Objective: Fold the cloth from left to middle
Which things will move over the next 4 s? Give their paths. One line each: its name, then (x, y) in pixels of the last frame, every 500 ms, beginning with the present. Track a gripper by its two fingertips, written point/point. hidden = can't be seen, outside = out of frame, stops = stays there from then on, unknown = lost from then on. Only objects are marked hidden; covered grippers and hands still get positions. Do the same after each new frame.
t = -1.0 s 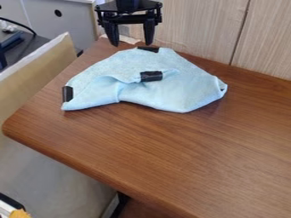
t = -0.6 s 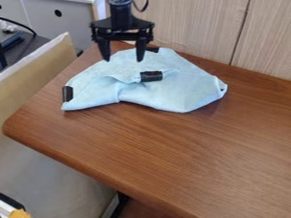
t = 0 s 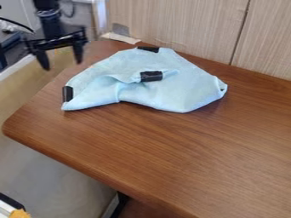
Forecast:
light blue cloth: (147, 82) (147, 82) (147, 82) (145, 82) (143, 81) (152, 79) (159, 81) (160, 83) (160, 83)
black robot gripper: (47, 70)/(79, 63) (46, 94)/(75, 86) (51, 105)/(71, 100) (59, 100)/(66, 97) (57, 91)/(65, 89) (82, 55)/(89, 52) (129, 54)/(136, 53) (142, 71)/(156, 69) (140, 79)/(165, 76)

